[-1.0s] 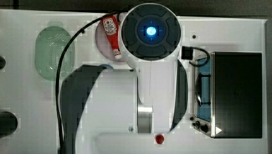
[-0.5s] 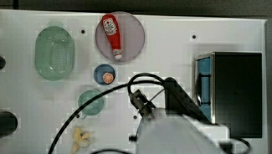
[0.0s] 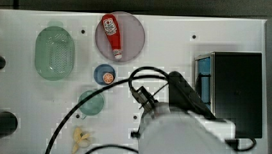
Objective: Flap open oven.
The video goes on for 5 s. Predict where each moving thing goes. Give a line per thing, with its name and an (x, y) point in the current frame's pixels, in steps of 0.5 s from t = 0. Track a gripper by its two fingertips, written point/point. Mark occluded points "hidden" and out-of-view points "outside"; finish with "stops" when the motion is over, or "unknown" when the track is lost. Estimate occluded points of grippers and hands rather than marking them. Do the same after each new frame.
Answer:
blue oven door with black handle: (204, 88) (204, 88) (204, 88) (204, 88) (204, 88) (204, 88) (204, 88) (204, 88) (199, 89) (192, 89) (182, 88)
gripper: (159, 113)/(149, 100) (156, 113)/(149, 105) (175, 109)/(167, 105) (204, 105)/(196, 101) (212, 98)/(205, 96) (212, 95)/(204, 94) (212, 93)/(205, 92) (213, 93)/(205, 92) (203, 91)/(196, 91) (190, 88)/(183, 88) (171, 89)/(166, 89)

